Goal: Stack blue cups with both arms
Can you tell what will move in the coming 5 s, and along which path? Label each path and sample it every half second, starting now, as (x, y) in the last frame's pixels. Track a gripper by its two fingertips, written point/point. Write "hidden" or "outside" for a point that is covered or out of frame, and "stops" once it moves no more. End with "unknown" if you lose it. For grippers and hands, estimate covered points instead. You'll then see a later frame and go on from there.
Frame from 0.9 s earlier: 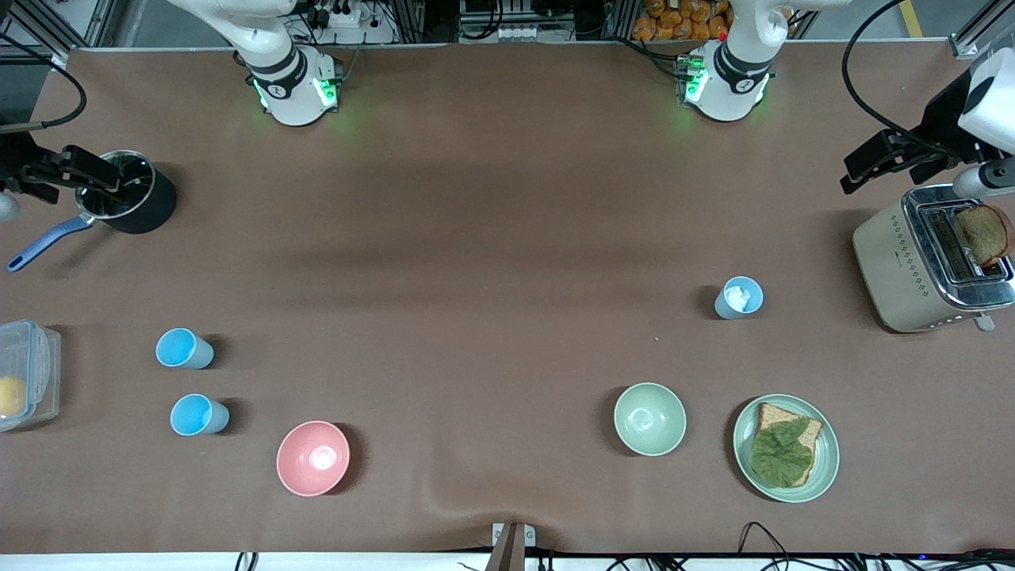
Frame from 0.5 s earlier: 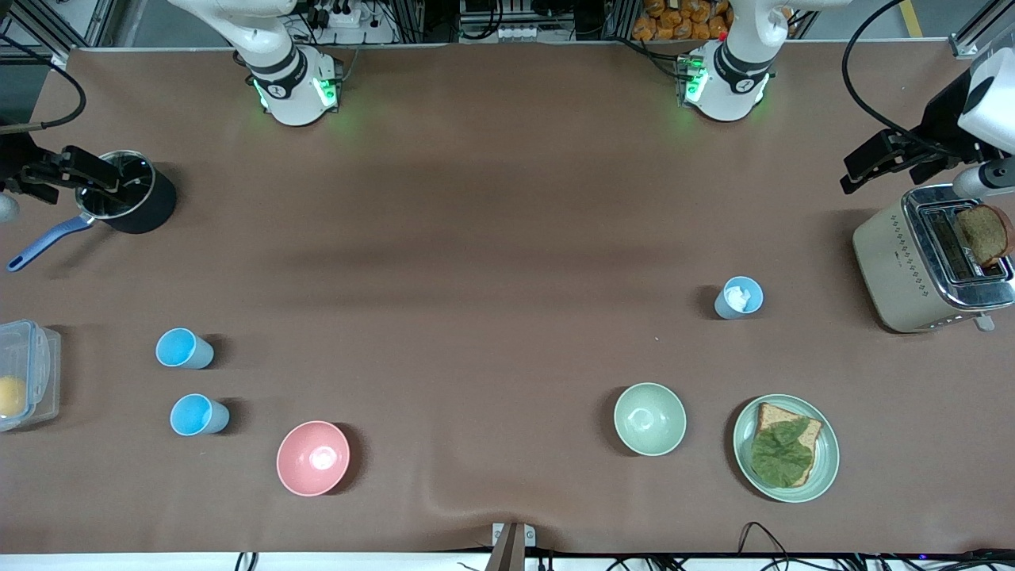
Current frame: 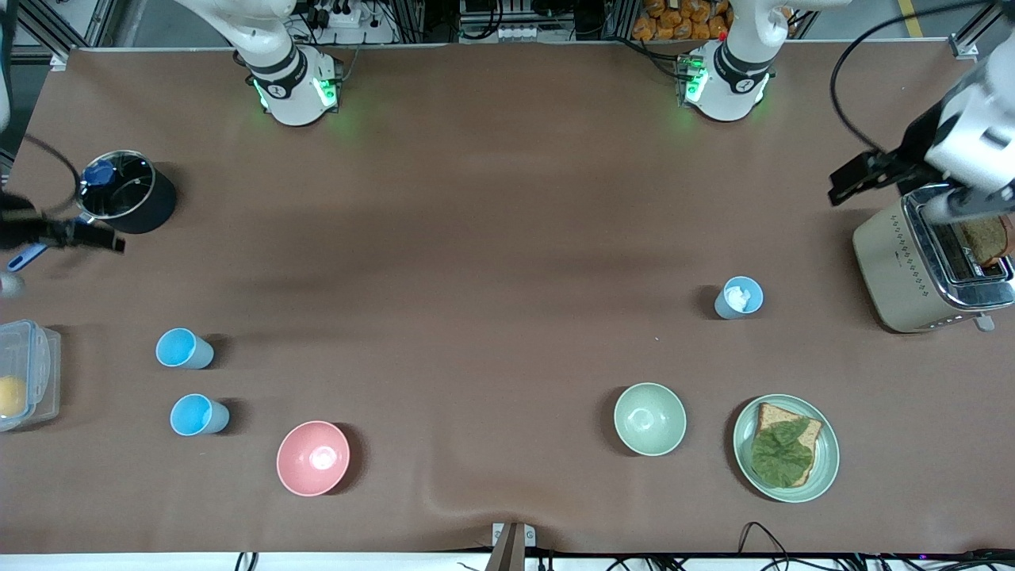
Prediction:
light blue cup with white contents: (739, 298) (739, 298) (738, 298) (738, 298) (724, 299) (670, 301) (561, 283) (487, 267) (473, 263) stops
blue cup: (184, 349) (184, 349) (184, 349) (184, 349) (184, 350) (184, 353) (183, 333) (183, 306) (234, 291) (321, 274) (405, 263)
robot's left gripper: (834, 201)/(896, 191) (774, 258)/(824, 250) (742, 277)/(786, 269) (746, 295)/(785, 286) (754, 296)/(764, 294) (700, 300)/(701, 300) (570, 279)/(571, 279) (491, 259)/(492, 259) (486, 275)/(511, 263) (602, 277)/(650, 255) (781, 258)/(841, 244)
robot's right gripper: (67, 241)/(121, 244) (96, 305)/(143, 312) (117, 323)/(159, 331) (121, 339)/(163, 346) (142, 348)/(170, 353) (165, 351)/(168, 352) (171, 337)/(173, 338) (160, 303)/(162, 303) (209, 296)/(212, 296) (309, 265)/(312, 265) (389, 257)/(392, 258)

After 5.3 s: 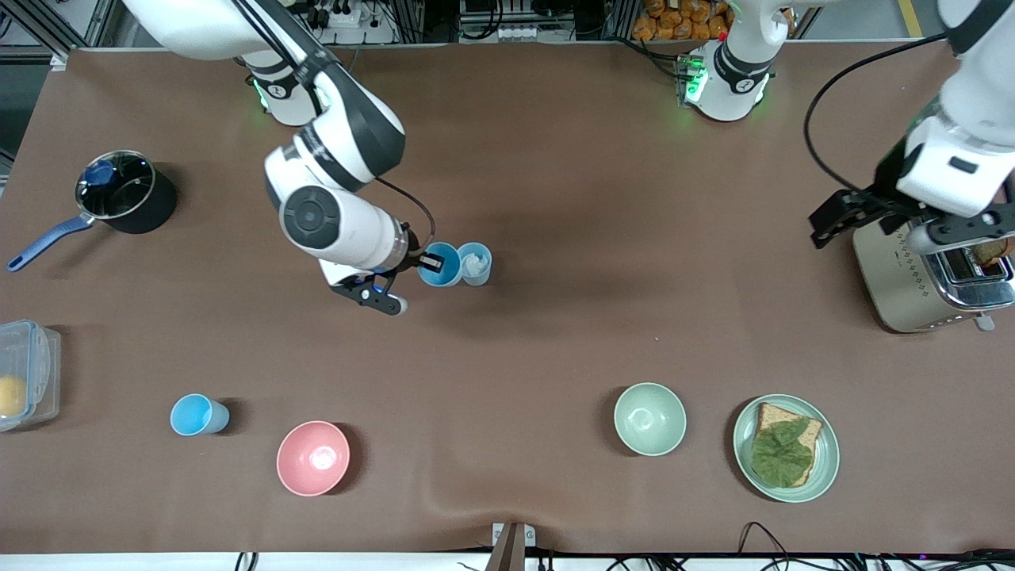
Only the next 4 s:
blue cup: (441, 265) (466, 252) stops
robot's left gripper: (818, 244)/(881, 230) (841, 240)/(904, 228) (836, 235)/(899, 223) (831, 226)/(893, 214) (833, 226)/(895, 213) (843, 221)/(907, 209) (856, 209)/(922, 197) (856, 208)/(922, 196) (869, 200)/(937, 187)
robot's right gripper: (425, 259)/(427, 260) (452, 243)/(454, 244) (454, 240)/(456, 241) (447, 237)/(460, 245) (357, 248)/(399, 265) (206, 248)/(255, 253) (125, 224)/(180, 226) (61, 206)/(122, 203) (42, 199)/(105, 197)

